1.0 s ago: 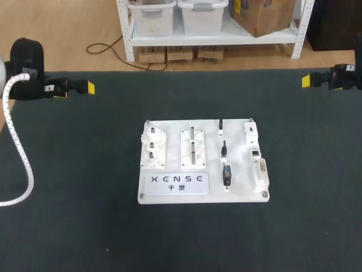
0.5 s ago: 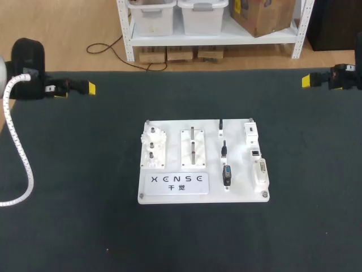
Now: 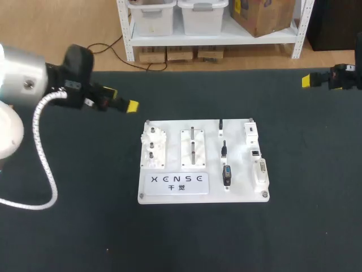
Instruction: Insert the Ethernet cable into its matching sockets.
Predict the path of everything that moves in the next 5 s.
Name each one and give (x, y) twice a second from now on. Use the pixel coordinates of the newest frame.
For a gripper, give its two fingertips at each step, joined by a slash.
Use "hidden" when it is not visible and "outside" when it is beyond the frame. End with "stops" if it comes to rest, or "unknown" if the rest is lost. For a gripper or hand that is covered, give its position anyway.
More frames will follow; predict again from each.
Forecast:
black Ethernet plug: (224, 150) (224, 150) (224, 150) (224, 150) (224, 150) (224, 150) (224, 150) (224, 150) (224, 150) (226, 149) (236, 144)
robot's left gripper: (114, 95)/(134, 106) (155, 106)/(163, 131) (164, 116)/(168, 144) (170, 122)/(172, 150) (172, 120)/(174, 148) stops
robot's right gripper: (304, 84)/(329, 86) (304, 84)/(329, 86) (304, 84)/(329, 86) (304, 84)/(329, 86) (294, 89)/(319, 90) (247, 101)/(276, 104) (223, 128)/(257, 127) (211, 143)/(246, 139) (212, 149)/(240, 146) (220, 152)/(231, 150) (224, 149)/(229, 149)

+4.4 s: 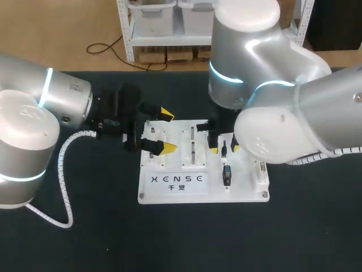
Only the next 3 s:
black Ethernet plug: (224, 150) (234, 145) (244, 140) (252, 138) (256, 142) (258, 144) (258, 144)
robot's right gripper: (218, 151)/(233, 150) (223, 151)/(228, 150) (235, 141)/(240, 141) (251, 141)/(256, 140) (255, 144)/(260, 144) (255, 147)/(260, 146) (255, 147)/(260, 147)

